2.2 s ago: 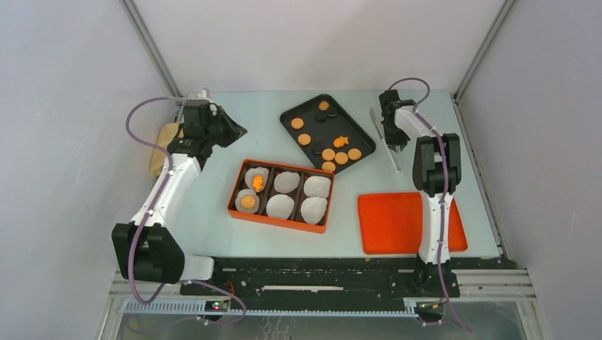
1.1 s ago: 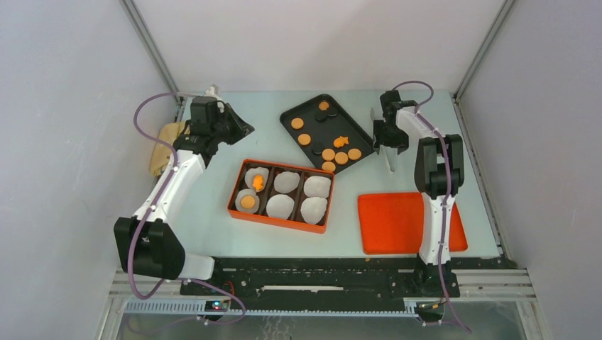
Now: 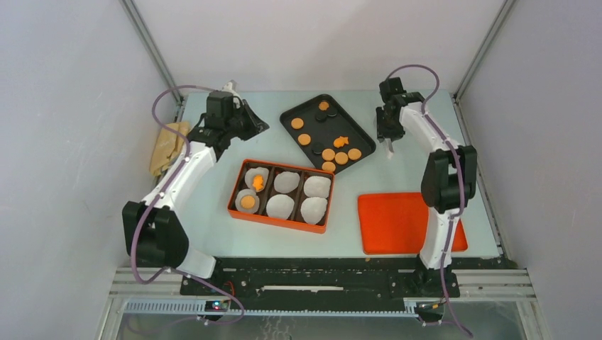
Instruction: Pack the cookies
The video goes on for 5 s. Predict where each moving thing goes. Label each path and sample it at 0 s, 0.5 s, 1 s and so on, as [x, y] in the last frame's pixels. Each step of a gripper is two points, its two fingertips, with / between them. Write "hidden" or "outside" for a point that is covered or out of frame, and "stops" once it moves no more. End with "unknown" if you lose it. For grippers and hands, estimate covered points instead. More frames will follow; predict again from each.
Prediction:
metal tongs: [387, 128] [365, 129] [343, 134] [327, 133] [328, 131] [330, 132] [331, 134] [322, 150] [303, 184] [303, 186] [315, 166]
dark sandwich cookie: [320, 117] [320, 117] [320, 117] [320, 117] [320, 117] [320, 118] [322, 120] [308, 135] [283, 174] [285, 178] [287, 181]
robot's left gripper: [268, 125]/[268, 125] [281, 115]/[281, 115] [269, 114]/[269, 114] [266, 115]/[266, 115] [263, 115]/[263, 115] [261, 119]/[261, 119] [260, 119]/[260, 119] [255, 118]/[255, 118] [251, 118]/[251, 118] stops
robot's right gripper: [382, 141]/[390, 140] [366, 136]/[374, 135] [347, 152]/[355, 150] [326, 138]/[334, 135] [327, 136]/[337, 132] [327, 134]/[336, 132] [333, 138]/[341, 136] [323, 159]/[331, 155] [307, 187]/[314, 181] [306, 190]/[318, 181] [310, 169]/[319, 163]

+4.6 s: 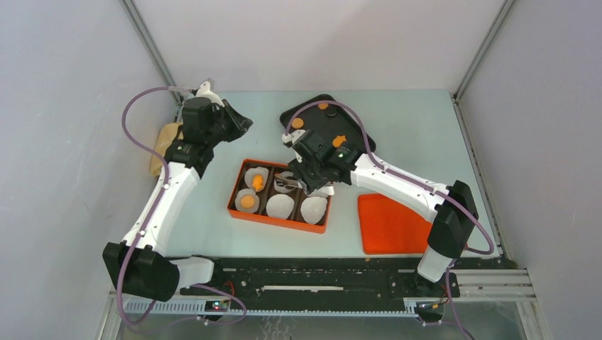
metal tongs: [303, 186] [319, 159] [327, 151] [328, 156] [328, 156] [329, 164] [335, 193] [335, 196] [308, 215] [280, 235] [266, 246]
dark sandwich cookie: hidden [317, 148] [317, 148] [317, 148] [316, 144] [313, 147] [317, 182] [319, 186] [318, 186] hidden hidden
robot's right gripper: [305, 187]/[316, 179] [316, 159]/[326, 153] [329, 157]/[339, 153] [328, 161]/[336, 158] [328, 154]/[336, 150] [330, 165]/[339, 160] [340, 202]/[348, 197] [334, 199]/[342, 194] [330, 191]/[345, 184] [323, 203]/[337, 194] [296, 237]/[303, 230]

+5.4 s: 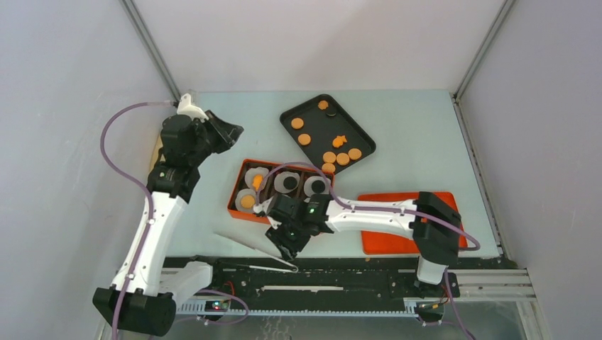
metal tongs: [256, 255] [256, 255] [259, 247] [268, 214] [307, 157] [372, 123] [395, 133] [389, 140] stops
robot's left gripper: [240, 127]/[241, 127] [234, 133]/[235, 133] [234, 139]/[235, 139] [232, 139]/[233, 139] [236, 130]/[236, 130] [245, 128]/[246, 128] [252, 126]/[253, 126] [254, 127]/[254, 126] stops
robot's right gripper: [285, 259]/[292, 251] [274, 258]/[279, 251] [280, 253]/[280, 253] [279, 228]/[279, 228] [340, 156]/[340, 156] [387, 138]/[387, 138] [404, 153]/[404, 153] [398, 160]/[412, 159] [383, 149]/[400, 148] [390, 154]/[407, 153] [390, 150]/[409, 150]

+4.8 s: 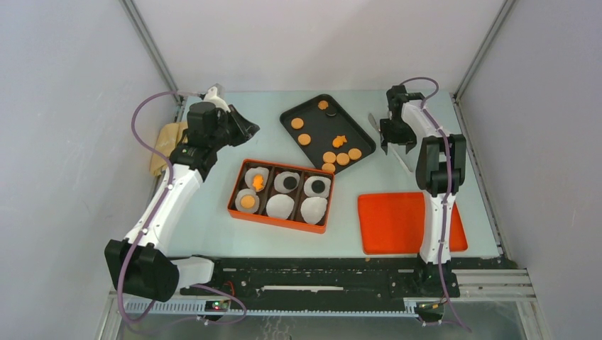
metal tongs: [393, 141] [393, 141] [394, 142] [384, 126] [363, 129] [346, 126] [342, 126] [339, 127] [337, 130] [338, 129] [336, 143]
dark sandwich cookie: [331, 113] [331, 113] [331, 113] [331, 113] [331, 113] [331, 113] hidden hidden hidden hidden [324, 126]
robot's right gripper: [389, 153]/[407, 152] [390, 153]/[409, 153] [392, 157]/[398, 157] [382, 137]/[389, 137] [365, 145]/[372, 142] [350, 145]/[357, 142] [329, 141]/[335, 138] [339, 139]/[346, 137] [336, 139]/[347, 136] [338, 136]/[345, 135] [340, 152]/[348, 149]

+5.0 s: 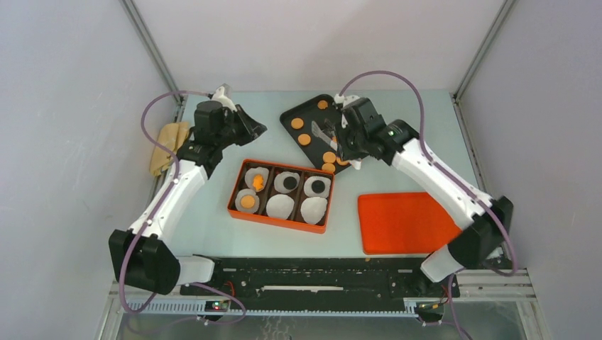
metal tongs: [336, 145] [332, 214] [338, 216] [345, 235] [368, 245] [366, 246] [365, 246] [369, 242] [367, 232] stops
dark sandwich cookie: [324, 126] [310, 202] [315, 204] [312, 208] stops
orange box lid: [411, 223] [411, 223] [411, 223] [411, 223] [411, 223] [411, 223] [410, 221] [404, 213] [398, 205] [407, 207] [406, 210]
robot's right gripper: [339, 154]/[347, 151] [340, 222]/[347, 216] [345, 226]/[353, 220] [350, 218]/[355, 216] [352, 237]/[366, 230] [351, 242]/[356, 240] [355, 244]/[363, 241] [364, 243]/[364, 243] [355, 219]/[355, 219] [365, 232]/[365, 232] [361, 234]/[363, 233]

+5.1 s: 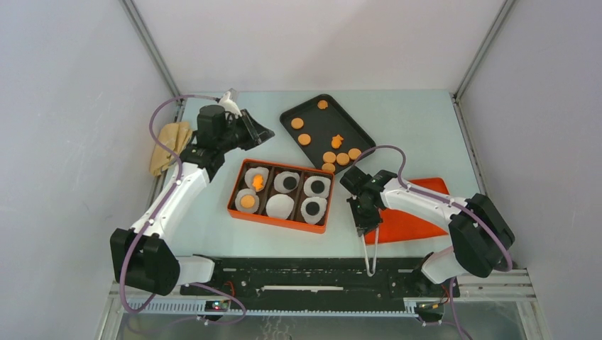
metal tongs: [369, 237] [368, 237] [370, 213] [370, 165] [369, 166] [371, 166] [372, 166] [372, 166] [361, 154] [338, 134] [339, 139]
round orange cookie: [328, 168] [328, 168] [328, 168] [328, 168] [328, 168] [328, 168] [328, 168] [322, 166] [316, 163] stops
robot's right gripper: [360, 234]/[363, 233] [361, 234]/[361, 234] [364, 207]/[364, 207] [366, 158]/[366, 158] [361, 166]/[363, 166] [360, 157]/[384, 154] [361, 177]/[384, 178] [370, 176]/[373, 176] [367, 155]/[371, 155] [337, 140]/[342, 138] [338, 150]/[345, 147]

